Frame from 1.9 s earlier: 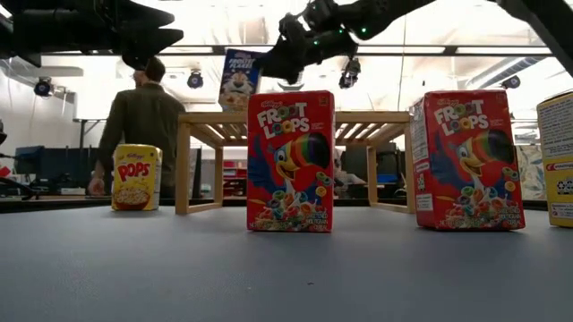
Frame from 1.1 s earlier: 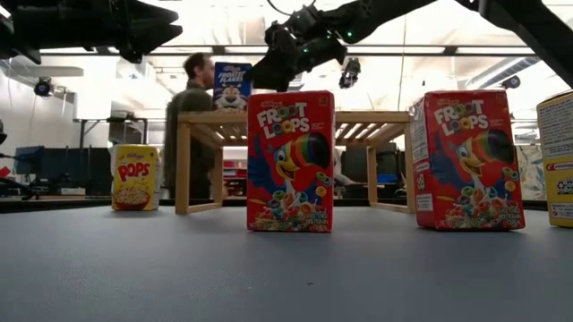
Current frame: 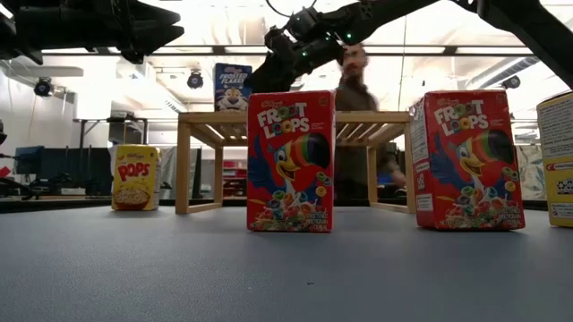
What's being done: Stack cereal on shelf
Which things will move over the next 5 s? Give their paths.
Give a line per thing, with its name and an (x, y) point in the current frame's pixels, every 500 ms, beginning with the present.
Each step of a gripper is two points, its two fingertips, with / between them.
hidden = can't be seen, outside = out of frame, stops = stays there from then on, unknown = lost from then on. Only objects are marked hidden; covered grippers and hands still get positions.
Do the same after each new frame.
robot's left gripper: (182, 30)/(179, 19) (182, 29)/(179, 18) (182, 29)/(179, 18) (182, 29)/(179, 18) (182, 30)/(179, 19) (182, 30)/(179, 19) (186, 35)/(184, 25) (191, 33)/(189, 22) (197, 42)/(194, 29) stops
robot's right gripper: (253, 79)/(253, 86) (253, 78)/(253, 87) (252, 81)/(253, 89) (253, 82)/(255, 90) (261, 70)/(263, 79) (297, 50)/(293, 66) outside outside outside outside outside

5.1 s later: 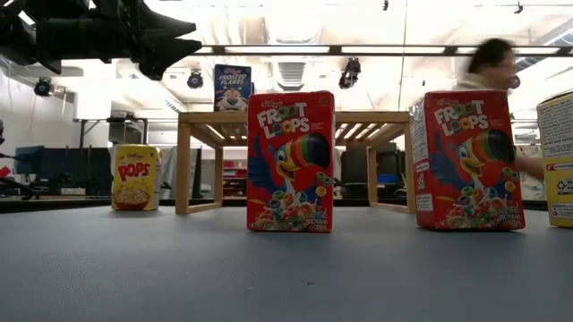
blue Frosted Flakes box: hidden hidden hidden hidden hidden hidden hidden hidden hidden (457, 0) (404, 1)
robot's left gripper: (199, 44)/(194, 30) (198, 43)/(190, 27) (198, 44)/(188, 27) (198, 45)/(189, 28) (202, 54)/(193, 37) (202, 54)/(193, 38) (202, 54)/(192, 37) (202, 57)/(191, 40) (200, 64)/(189, 46) (204, 60)/(190, 41) (222, 63)/(208, 41)

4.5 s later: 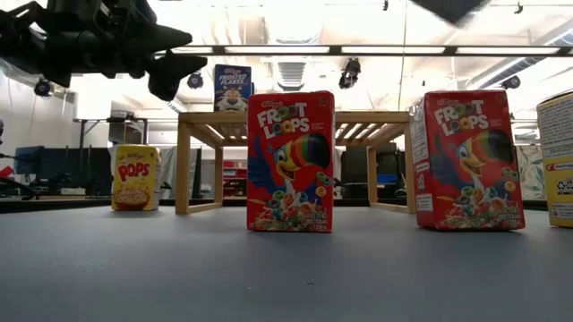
blue Frosted Flakes box: (457, 0) (404, 1) (351, 2) (326, 4) (318, 9) (309, 9) (305, 9) (305, 11) (268, 8) (221, 4) (200, 12)
robot's left gripper: (204, 60)/(190, 41) (222, 63)/(208, 41) (270, 37)/(251, 10) (287, 43)/(265, 12) (285, 27)/outside (294, 32)/outside (292, 27)/(284, 3) (290, 31)/(283, 11) (279, 44)/(272, 28) (222, 28)/(213, 13) (193, 26)/(186, 14)

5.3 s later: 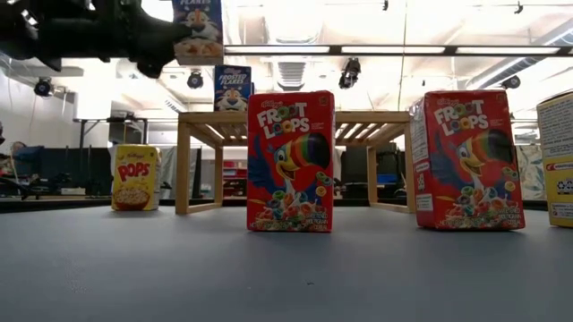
blue Frosted Flakes box: (198, 21) (218, 42) (226, 76) (223, 79) stops
robot's left gripper: (194, 44)/(189, 33) (214, 61)/(209, 51) (219, 91)/(215, 82) (216, 95)/(211, 86) (220, 104)/(215, 93) (219, 103)/(213, 91) (205, 103)/(197, 89) (186, 87)/(177, 69) (178, 40)/(164, 14) (156, 35)/(142, 7) (145, 40)/(129, 11)

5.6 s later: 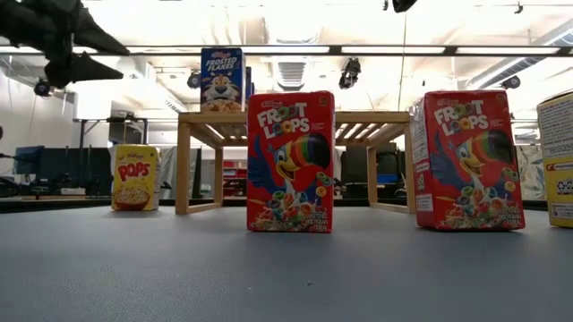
yellow Corn Pops box: (136, 177) (136, 177) (136, 177) (136, 177) (136, 177) (134, 177) (126, 174) (117, 172) (117, 124) (119, 65) (128, 23)
robot's left gripper: (122, 77)/(127, 57) (125, 98)/(135, 92) (131, 103)/(136, 102) (133, 129)/(135, 133) (135, 140)/(134, 143) (136, 151)/(136, 156) (132, 161)/(131, 164) (122, 155)/(121, 157) (107, 125)/(104, 119) (122, 55)/(111, 38) (150, 20)/outside

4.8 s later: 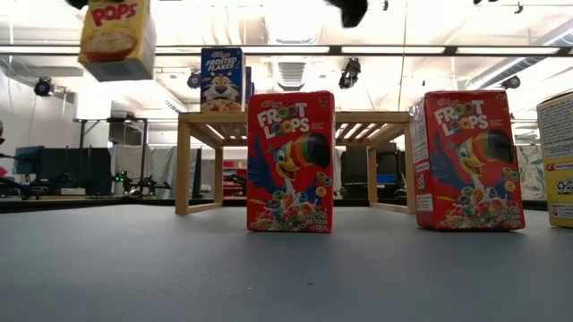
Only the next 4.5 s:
yellow Corn Pops box: (120, 30) (141, 12) (164, 3) (181, 2) (187, 1) (188, 0) (187, 0) (196, 0) (210, 0) (263, 2)
robot's left gripper: (136, 26)/(123, 5) (163, 3)/outside outside outside outside outside outside outside outside outside

